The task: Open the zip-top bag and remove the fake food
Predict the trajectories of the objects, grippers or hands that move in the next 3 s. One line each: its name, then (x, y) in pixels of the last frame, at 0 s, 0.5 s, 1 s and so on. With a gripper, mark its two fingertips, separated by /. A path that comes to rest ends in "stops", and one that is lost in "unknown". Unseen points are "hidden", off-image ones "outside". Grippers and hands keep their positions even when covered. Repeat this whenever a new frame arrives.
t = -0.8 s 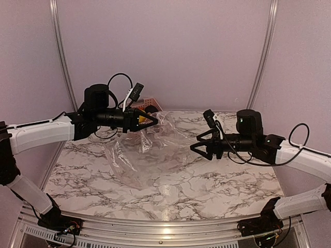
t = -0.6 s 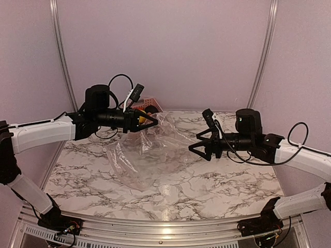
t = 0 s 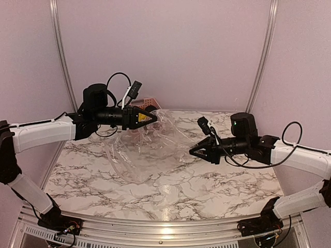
clear zip-top bag: (147, 148) (149, 147) (165, 152) (164, 165) (165, 172) stops
robot's left gripper: (156, 118)/(156, 119) (148, 107)/(155, 118) (158, 101)/(169, 119) (151, 110)/(166, 121) (140, 142)/(154, 148) (117, 130)/(132, 128) (87, 131)/(101, 123)
robot's right gripper: (190, 152)/(191, 150) (189, 153)/(189, 153) (189, 154)/(189, 154) (192, 171)/(192, 171) (195, 185)/(199, 184) (206, 157)/(217, 156) (210, 136)/(220, 138)

